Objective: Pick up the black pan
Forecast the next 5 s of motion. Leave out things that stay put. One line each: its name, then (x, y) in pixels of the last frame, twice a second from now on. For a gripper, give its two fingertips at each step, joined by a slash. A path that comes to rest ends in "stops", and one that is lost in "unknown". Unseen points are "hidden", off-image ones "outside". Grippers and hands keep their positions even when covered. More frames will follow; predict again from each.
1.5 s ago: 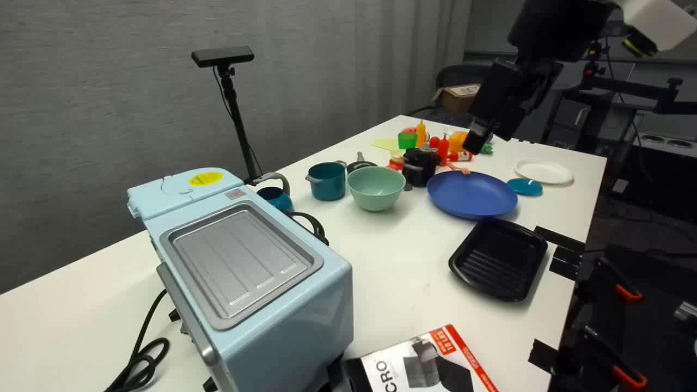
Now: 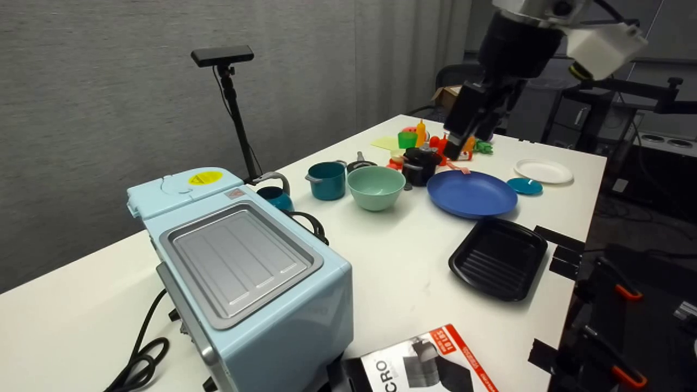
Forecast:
robot gripper: (448, 158)/(479, 143) (430, 135)/(470, 127) (413, 111)/(460, 111) (402, 100)/(451, 105) (415, 115)/(456, 121) (425, 115)/(462, 124) (425, 111)/(458, 122) (423, 110)/(452, 122) (423, 118)/(449, 129) (423, 130)/(446, 141) (421, 136)/(442, 146)

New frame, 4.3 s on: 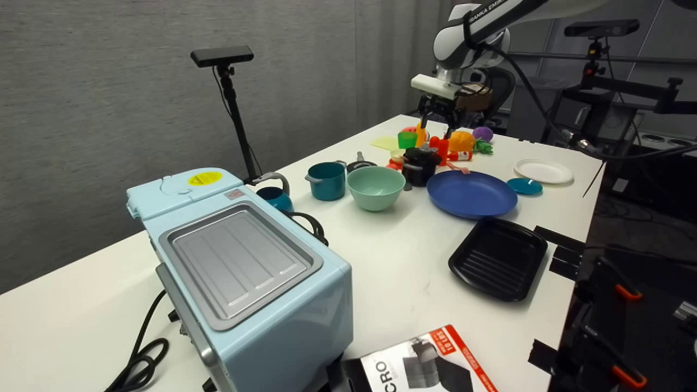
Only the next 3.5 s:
black pot lid: (421, 154) (421, 154) (421, 154) (421, 154) (412, 152) (401, 153) (397, 156) (396, 157)
robot gripper: (423, 127)/(446, 138) (423, 135)/(446, 145) (417, 139)/(435, 147) (415, 143)/(431, 149) (417, 145)/(428, 150) (420, 147)/(426, 148) (420, 143)/(424, 144) (410, 125)/(421, 132)

